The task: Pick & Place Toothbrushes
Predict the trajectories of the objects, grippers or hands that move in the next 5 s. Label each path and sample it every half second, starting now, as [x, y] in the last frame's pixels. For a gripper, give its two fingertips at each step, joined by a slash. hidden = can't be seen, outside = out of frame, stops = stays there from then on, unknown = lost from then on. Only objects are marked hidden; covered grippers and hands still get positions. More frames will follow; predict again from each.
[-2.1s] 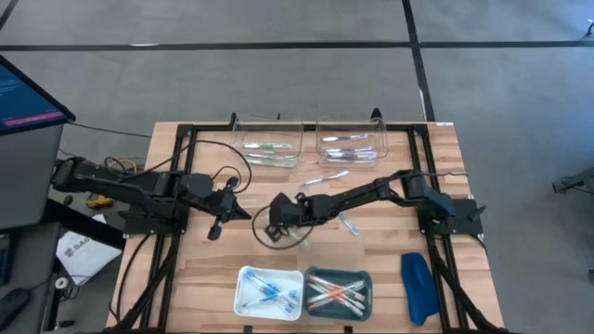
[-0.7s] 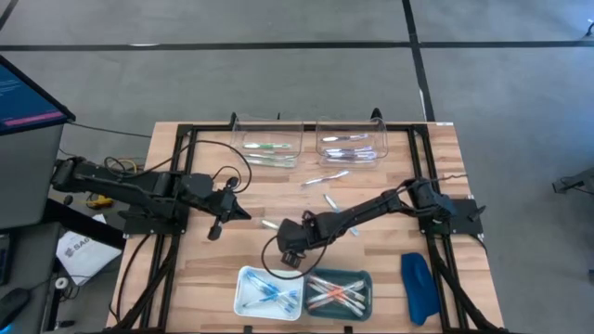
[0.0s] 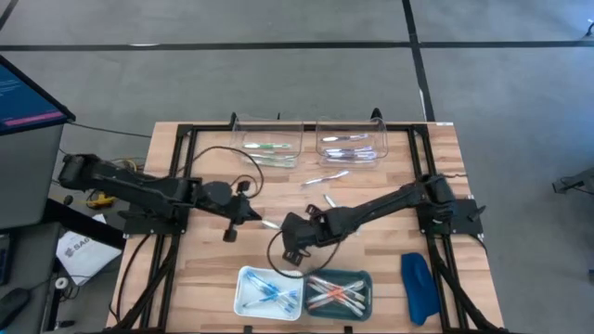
green toothbrush: [287, 232] [287, 232] [287, 232] [287, 233] [286, 232] [286, 232] [275, 212] [273, 139] [273, 147] [271, 152] [270, 155]
robot's left gripper: [260, 219]/[260, 219] [282, 224]/[279, 231] [290, 225]/[287, 237] [286, 226]/[283, 237] [282, 226]/[279, 237] [279, 231]/[278, 234] [270, 214]/[270, 214] [266, 143]/[266, 143] [269, 147]/[269, 147] [269, 151]/[269, 151] [263, 155]/[263, 155]
robot's right gripper: [291, 237]/[291, 237] [324, 207]/[324, 207] [352, 209]/[352, 209] [357, 238]/[357, 237] [342, 229]/[342, 229] [337, 227]/[337, 227] [334, 218]/[334, 217] [333, 207]/[333, 207] stops

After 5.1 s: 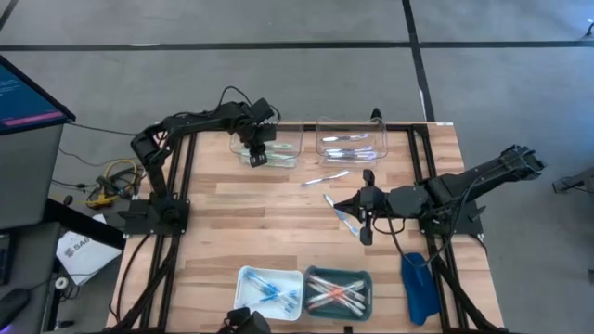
robot's left gripper: [263, 155]/[263, 155] [255, 143]/[257, 149] [252, 134]/[256, 148] [264, 109]/[271, 125] [296, 143]/[298, 160] [314, 196]/[310, 212] [336, 198]/[333, 215] [347, 199]/[346, 215] [345, 209]/[342, 224] [340, 210]/[337, 224] [331, 215]/[330, 219]

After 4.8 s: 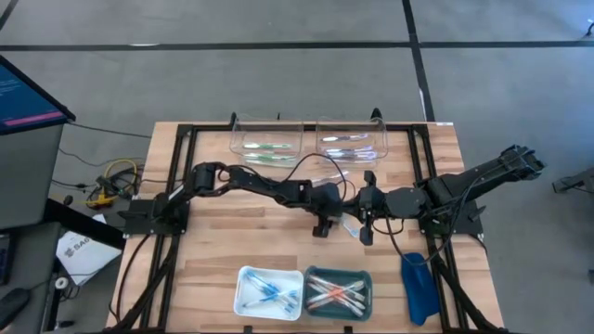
blue toothbrush: [339, 218] [328, 211] [297, 211] [282, 255] [275, 285] [275, 289] stops
robot's left gripper: [336, 213]/[333, 224] [321, 212]/[321, 212] [294, 203]/[294, 204] [267, 261]/[267, 262] [269, 290]/[269, 290] [266, 292]/[266, 293] [267, 289]/[267, 290] [265, 286]/[267, 295] [270, 269]/[273, 285] [281, 255]/[281, 255] [273, 265]/[273, 265]

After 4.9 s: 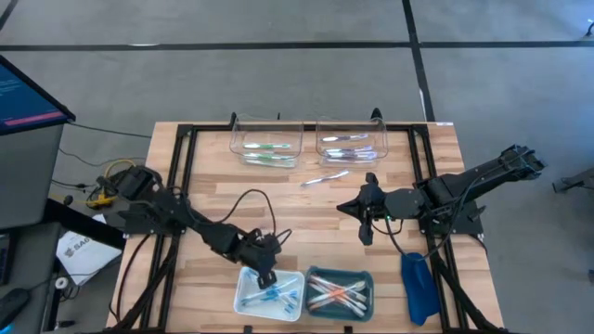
purple toothbrush: [325, 179] [325, 179] [325, 179] [325, 179] [325, 179] [325, 179] [325, 185] [323, 197] [317, 209] [313, 216] [314, 215]
robot's left gripper: [275, 262]/[275, 262] [269, 273]/[269, 273] [295, 214]/[296, 215] [322, 182]/[325, 186] [314, 174]/[320, 184] [308, 177]/[314, 186] [311, 188]/[311, 189] [308, 203]/[308, 204] [305, 206]/[305, 207] [298, 216]/[298, 217] [302, 213]/[302, 214]
robot's right gripper: [337, 208]/[337, 207] [337, 208]/[337, 208] [338, 208]/[338, 208] [341, 208]/[341, 208] [342, 208]/[342, 208] [342, 209]/[342, 208] [342, 208]/[342, 208] [343, 209]/[343, 209] [334, 217]/[334, 217] [328, 222]/[329, 216] [323, 223]/[326, 210]

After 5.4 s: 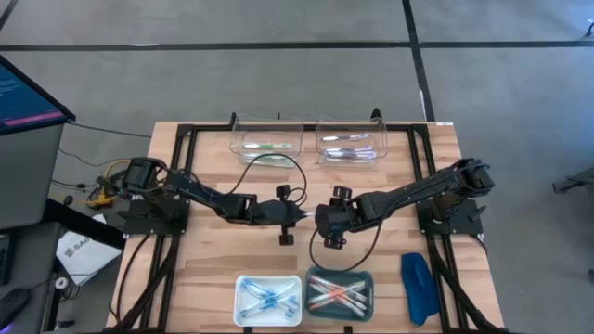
purple toothbrush: [315, 214] [315, 215] [323, 192] [333, 163] [339, 154] [344, 150] stops
robot's left gripper: [306, 214]/[306, 215] [306, 214]/[306, 215] [306, 212]/[307, 215] [283, 194]/[284, 203] [254, 200]/[252, 211] [255, 206]/[254, 216] stops
robot's right gripper: [324, 223]/[326, 210] [325, 218]/[326, 214] [328, 215]/[329, 214] [334, 177]/[334, 176] [348, 140]/[348, 139] [352, 149]/[353, 147] [348, 142]/[354, 133] [346, 162]/[350, 150] [348, 193]/[350, 179] [354, 206]/[355, 193] [364, 206]/[364, 193]

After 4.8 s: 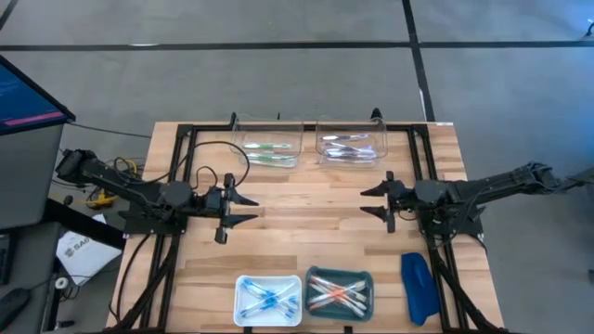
robot's left gripper: [259, 206]/[258, 216] [259, 206]/[258, 216] [259, 206]/[258, 216] [259, 206]/[258, 216] [250, 204]/[249, 214] [233, 188]/[233, 197] [231, 197]/[230, 206] [235, 201]/[235, 210] stops
robot's right gripper: [359, 207]/[360, 194] [371, 202]/[371, 189] [375, 201]/[374, 187] stops

